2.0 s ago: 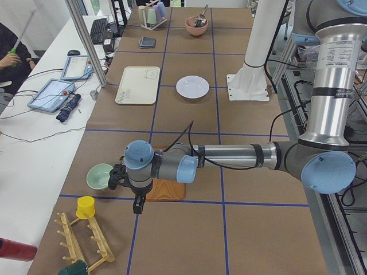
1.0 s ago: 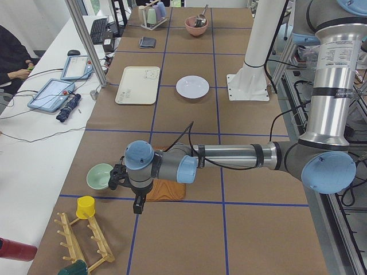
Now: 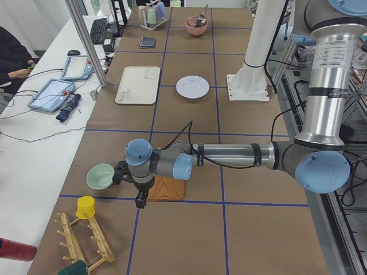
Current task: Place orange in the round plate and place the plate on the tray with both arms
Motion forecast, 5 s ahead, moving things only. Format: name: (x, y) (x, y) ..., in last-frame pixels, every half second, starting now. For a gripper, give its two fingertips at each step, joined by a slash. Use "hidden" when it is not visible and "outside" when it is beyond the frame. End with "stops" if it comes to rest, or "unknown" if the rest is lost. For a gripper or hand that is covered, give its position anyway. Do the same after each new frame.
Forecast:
orange: hidden hidden (162, 162) (162, 162) (162, 162) (162, 162) (162, 162) (162, 162) (162, 159) (161, 154) (166, 134)
robot's left gripper: (144, 205)/(150, 185) (142, 200)/(148, 181) (143, 168)/(146, 152) (154, 159)/(154, 144) (160, 163)/(160, 149) (163, 167)/(162, 153) (161, 166)/(160, 152) (162, 170)/(161, 155) (162, 169)/(162, 155) (163, 165)/(163, 154) (154, 138)/(153, 127)

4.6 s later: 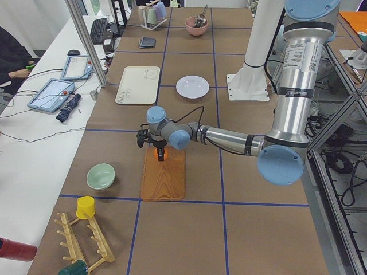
orange: (161, 153) (169, 127) (176, 100) (182, 82) (186, 85) (189, 87) (192, 89) stops
robot's left gripper: (162, 160)/(162, 149) (151, 125)/(151, 116) (169, 92)/(166, 85) (188, 88)/(185, 82) (193, 91)/(189, 85) (194, 92)/(190, 86) (195, 92)/(191, 83) (178, 98)/(176, 89) (162, 111)/(163, 101) (159, 113)/(161, 103) (159, 114)/(160, 103)
robot's right gripper: (180, 8)/(180, 4) (179, 6)/(179, 3) (178, 6)/(178, 3) (178, 9)/(177, 5) (177, 9)/(177, 6) (176, 9)/(176, 6) (172, 12)/(172, 9) (170, 33)/(170, 29) (175, 50)/(177, 50) (184, 62)/(187, 65) (188, 67)/(191, 71)

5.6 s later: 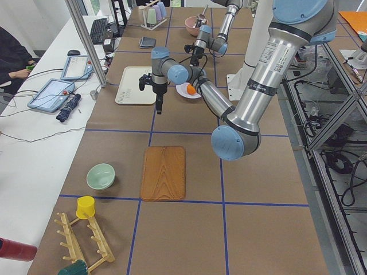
orange: (192, 89) (192, 89) (192, 89) (191, 90) (190, 91) (184, 89) (164, 87) (144, 84) (131, 83) stops
white round plate: (192, 87) (192, 87) (192, 87) (192, 88) (190, 89) (186, 87) (167, 84) (149, 80) (136, 79) (136, 82) (137, 83)
robot's left gripper: (159, 114)/(161, 104) (159, 115)/(161, 104) (159, 115)/(161, 105) (160, 115)/(161, 105) (159, 115)/(161, 105) (158, 117)/(159, 107) (155, 122)/(157, 112) (153, 126)/(155, 115) stops
robot's right gripper: (191, 70)/(193, 74) (192, 73)/(194, 76) (192, 77)/(194, 80) (192, 78)/(195, 81) (193, 80)/(195, 82) (192, 78)/(193, 79) (177, 70)/(178, 71) (150, 68)/(151, 68) (143, 74)/(144, 74) (144, 77)/(145, 77) (145, 78)/(147, 78)

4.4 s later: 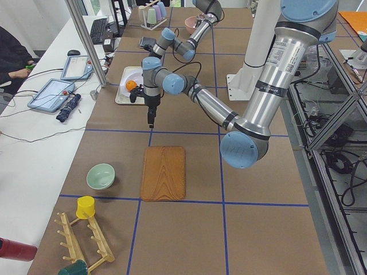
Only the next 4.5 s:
robot's left gripper: (152, 128)/(154, 118) (152, 128)/(154, 117) (151, 127)/(154, 117) (146, 131)/(149, 120) (139, 154)/(148, 140) (145, 178)/(153, 161) (149, 191)/(156, 173) (158, 200)/(162, 180) (162, 201)/(165, 180) (162, 201)/(165, 180)
robot's right gripper: (143, 76)/(145, 76) (144, 78)/(146, 78) (153, 69)/(158, 68) (165, 48)/(169, 42) (172, 24)/(172, 18) (179, 11)/(177, 5) (180, 7)/(178, 1) stops

